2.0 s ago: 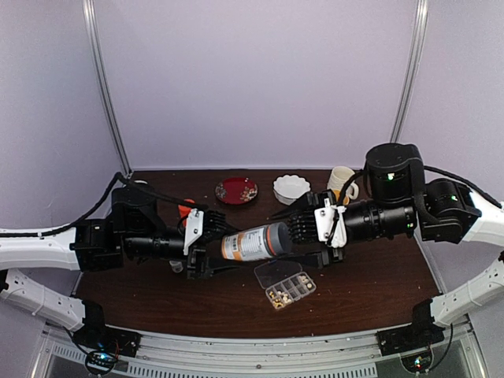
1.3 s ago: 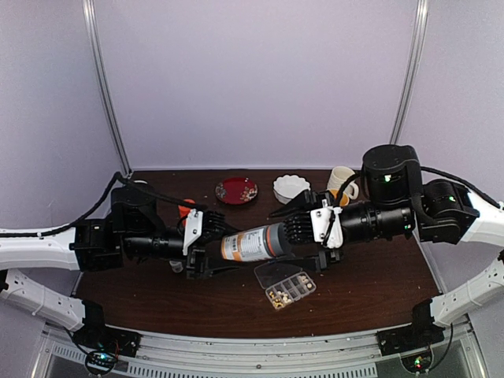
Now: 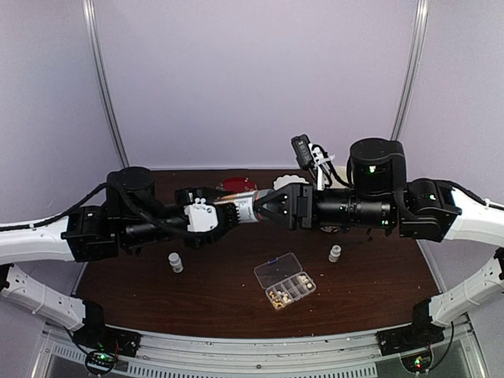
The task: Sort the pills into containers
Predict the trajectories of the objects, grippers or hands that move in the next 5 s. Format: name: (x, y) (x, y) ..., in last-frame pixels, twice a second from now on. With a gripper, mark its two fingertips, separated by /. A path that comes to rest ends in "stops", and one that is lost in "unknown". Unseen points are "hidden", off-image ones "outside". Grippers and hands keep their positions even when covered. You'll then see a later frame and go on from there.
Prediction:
orange-labelled pill bottle with grey cap: (246, 207) (250, 199) (257, 199) (315, 203) (365, 227) (355, 232) stops
robot's left gripper: (233, 194)/(238, 220) (237, 174)/(239, 193) (235, 183)/(244, 213) (212, 187)/(233, 233) (175, 195)/(204, 216) (165, 212)/(194, 227) (169, 219)/(197, 234) (167, 230)/(196, 242) (160, 249)/(185, 256) (162, 260)/(183, 265) (165, 257)/(182, 260)
robot's right gripper: (256, 204)/(269, 205) (256, 200)/(264, 214) (279, 184)/(283, 199) (320, 193)/(336, 191) (362, 223)/(378, 217) (351, 227)/(366, 222) (345, 228)/(371, 218) (328, 181)/(358, 167) (318, 200)/(340, 187) (298, 215)/(321, 196) (290, 219)/(313, 197)

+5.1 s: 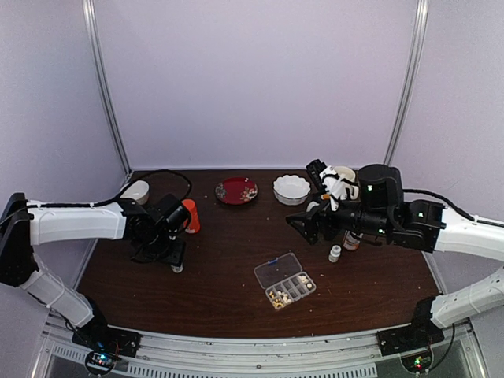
small white pill bottle: (176, 263) (176, 263) (191, 248) (214, 217) (216, 205) (217, 203) (217, 203) (224, 214) (228, 228) (222, 237) (209, 240)
small white bottle cap: hidden hidden hidden (207, 203) (203, 198) (203, 196) (203, 196) (212, 210) (213, 224) (207, 234) (194, 237)
robot's left gripper: (166, 255)/(181, 259) (169, 258)/(178, 260) (182, 235)/(191, 236) (204, 209)/(208, 209) (201, 198)/(201, 199) (203, 199)/(202, 200) (203, 200)/(202, 200) (210, 214)/(211, 209) (188, 178)/(186, 197) (177, 212)/(172, 253) (189, 220)/(182, 254)
robot's right gripper: (287, 220)/(310, 198) (285, 224)/(308, 200) (277, 224)/(299, 202) (231, 233)/(250, 210) (225, 216)/(240, 201) (217, 212)/(225, 204) (218, 212)/(224, 203) (226, 226)/(232, 210) (234, 237)/(240, 222) (230, 244)/(231, 235) (217, 246)/(218, 236)

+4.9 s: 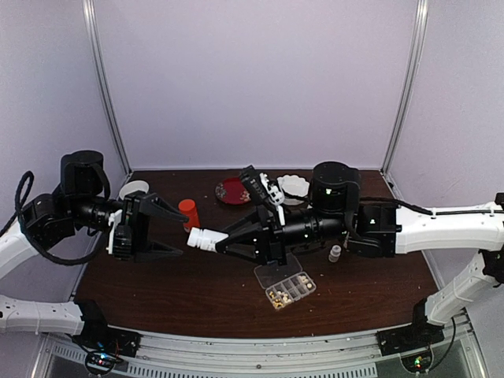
small white pill bottle: (209, 240) (206, 240) (204, 240) (206, 238) (209, 236) (232, 224) (254, 237) (277, 258) (299, 278) (300, 282) (298, 282)
small white bottle cap: (194, 237) (191, 238) (189, 238) (191, 236) (194, 232) (201, 213) (205, 215) (208, 224) (211, 232) (211, 236) (210, 240)
robot's left gripper: (188, 221)/(182, 254) (191, 224)/(185, 251) (193, 228)/(189, 249) (194, 231)/(190, 246) (197, 225)/(194, 241) (205, 205)/(201, 221) (211, 189)/(212, 198) (216, 206)/(221, 211) (210, 230)/(216, 235) (207, 238)/(213, 243) (207, 238)/(213, 243)
robot's right gripper: (218, 245)/(219, 236) (213, 245)/(214, 236) (212, 245)/(213, 236) (212, 244)/(213, 235) (218, 241)/(219, 231) (236, 233)/(240, 221) (264, 235)/(269, 224) (294, 261)/(300, 253) (305, 285)/(311, 278) (301, 287)/(308, 281) (301, 288)/(308, 283)

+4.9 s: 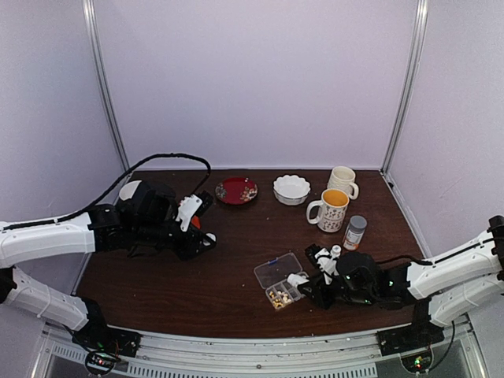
robot's left gripper: (207, 239)/(213, 244) (208, 240)/(214, 245) (209, 241)/(215, 246) (209, 242)/(215, 247) (211, 242)/(217, 246) (212, 243)/(218, 248) stops

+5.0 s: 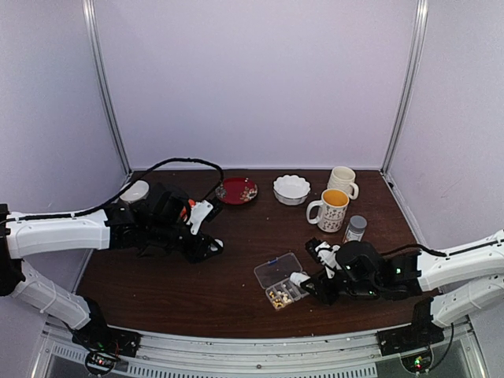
small white pill bottle: (302, 280) (301, 282) (300, 283) (299, 284) (302, 287) (304, 289) stops
robot's right gripper: (303, 285)/(310, 279) (303, 288)/(310, 282) (302, 289)/(309, 283) (300, 289)/(307, 283) (303, 291)/(311, 285) (307, 297)/(314, 291) stops

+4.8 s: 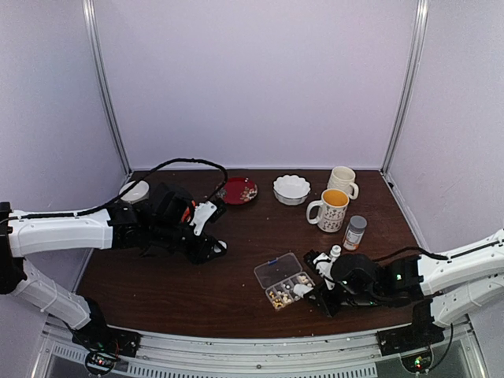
small white pill bottle: (304, 291) (303, 291) (302, 291) (301, 291) (307, 282) (334, 209) (320, 191) (290, 197) (261, 206) (252, 204) (252, 200)
small white bottle cap: (220, 246) (220, 247) (220, 247) (220, 247) (220, 247) (224, 235) (224, 215) (223, 195) (228, 185) (232, 185) (233, 187)
robot's left gripper: (218, 247)/(224, 252) (219, 247)/(225, 252) (219, 247)/(225, 252) (219, 247)/(225, 252) (219, 247)/(225, 252) (223, 235)/(229, 240) (222, 220)/(228, 224) (224, 195)/(227, 198) (230, 188)/(230, 189) (236, 191)/(235, 191) (238, 194)/(237, 195)
robot's right gripper: (306, 297)/(313, 290) (306, 298)/(314, 292) (304, 298)/(311, 292) (303, 297)/(311, 291) (308, 291)/(315, 284) (330, 232)/(337, 224) (351, 160)/(360, 149) (290, 216)/(299, 202) (262, 217)/(269, 202) (255, 217)/(262, 202) (254, 214)/(261, 199)

